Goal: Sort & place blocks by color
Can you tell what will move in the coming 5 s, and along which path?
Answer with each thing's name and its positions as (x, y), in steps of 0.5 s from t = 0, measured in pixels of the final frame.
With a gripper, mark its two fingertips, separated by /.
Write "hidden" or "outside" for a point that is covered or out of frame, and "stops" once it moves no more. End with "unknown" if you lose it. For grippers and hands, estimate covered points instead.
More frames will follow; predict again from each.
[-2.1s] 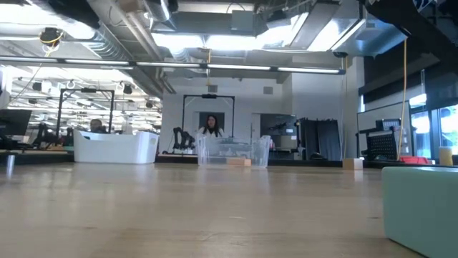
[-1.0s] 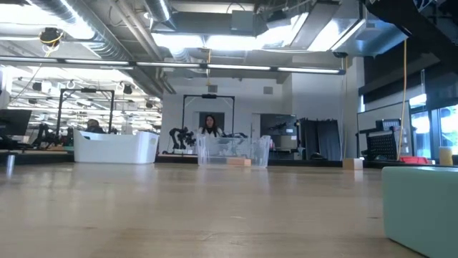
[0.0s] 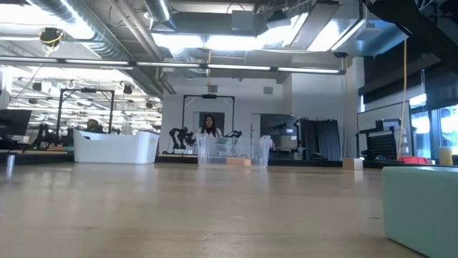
robot's left gripper: outside outside outside outside (104, 7)/outside outside outside outside outside outside outside

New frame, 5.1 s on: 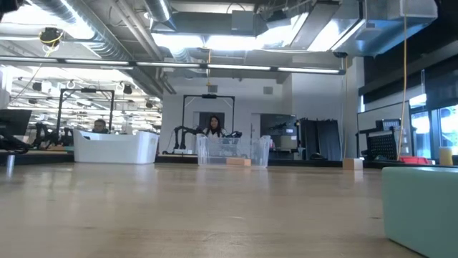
tan wooden block: (353, 164) (353, 164) (353, 164) (353, 164) (353, 164) (353, 164) (353, 164) (353, 164) (354, 164) (352, 164) (338, 162)
robot's left gripper: outside (33, 29)/(34, 10) (61, 33)/(60, 17) (80, 36)/(82, 25) (83, 42)/(90, 32) stops
robot's right gripper: outside (271, 15)/(278, 23) (282, 38)/(293, 43) (319, 99)/(334, 96) (327, 142)/(344, 141) (336, 151)/(352, 151) (342, 158)/(359, 159) (346, 169)/(363, 171) (348, 167)/(364, 169) (351, 166)/(363, 167) (334, 166)/(345, 167)

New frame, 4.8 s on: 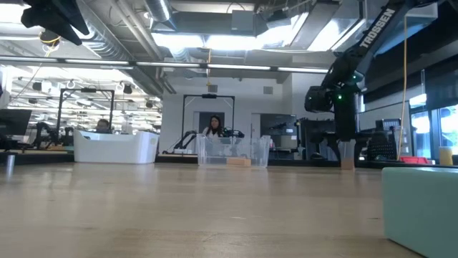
tan wooden block: (347, 164) (325, 158) (285, 114) (245, 69) (213, 33) (210, 31) (208, 30) (207, 32) (206, 31) (205, 31) (204, 35)
robot's left gripper: (83, 43)/(89, 35) (82, 43)/(89, 35) (84, 42)/(91, 33) (121, 9)/outside (163, 10)/outside (192, 31)/(200, 15) (205, 31)/(212, 14) (212, 40)/(218, 25) (212, 36)/(216, 24) (211, 37)/(216, 26) (207, 44)/(211, 34)
robot's right gripper: (341, 166)/(352, 167) (316, 160)/(326, 161) (254, 104)/(260, 104) (216, 45)/(221, 44) (211, 36)/(215, 36) stops

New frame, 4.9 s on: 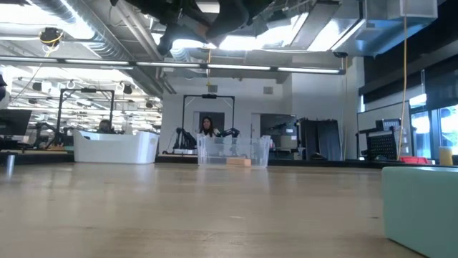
tan wooden block: (205, 32) (192, 48) (119, 47) hidden hidden hidden hidden hidden hidden hidden hidden
robot's left gripper: (210, 39)/(214, 29) (190, 51)/(196, 42) (116, 49)/(122, 39) outside outside outside outside outside outside outside outside
robot's right gripper: (207, 36)/(212, 35) (214, 36)/(220, 33) (234, 14)/(240, 13) (237, 7)/(244, 7) (236, 7)/(244, 8) (236, 7)/(244, 8) (237, 9)/(245, 11) (237, 10)/(245, 12) (237, 10)/(245, 12) (252, 26)/(257, 29) (313, 24)/(302, 38)

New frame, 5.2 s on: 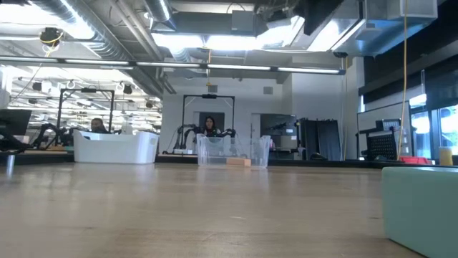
tan wooden block: hidden hidden hidden hidden hidden hidden hidden hidden hidden (0, 172) (76, 169)
turquoise block: hidden hidden hidden hidden hidden hidden hidden hidden hidden (0, 172) (76, 169)
robot's left gripper: outside outside outside outside outside outside outside outside outside outside (83, 153)/(87, 157)
robot's right gripper: (323, 18)/(309, 33) (339, 3)/(320, 23) (320, 1)/(305, 20) (316, 7)/(302, 23) (313, 9)/(300, 24) (313, 9)/(300, 24) (308, 15)/(297, 27) (308, 15)/(297, 27) (307, 15)/(296, 27) stops

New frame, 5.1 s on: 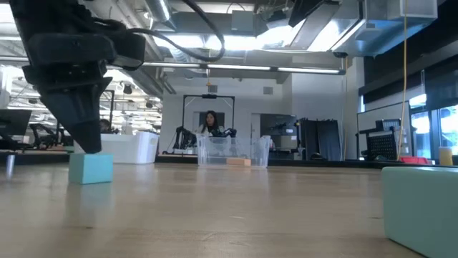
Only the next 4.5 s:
robot's left gripper: (88, 150)/(92, 153) (91, 106)/(101, 98) (83, 113)/(95, 106) (84, 113)/(95, 106) (84, 112)/(97, 105) (70, 114)/(82, 107) (80, 118)/(97, 108) (86, 143)/(106, 139) (79, 170)/(99, 173) (79, 180)/(100, 185)
robot's right gripper: (303, 14)/(293, 25) (303, 14)/(292, 25) outside/(304, 5) outside/(303, 5) outside/(303, 5) outside/(303, 5) outside/(303, 5) outside/(302, 4) outside/(298, 0) outside

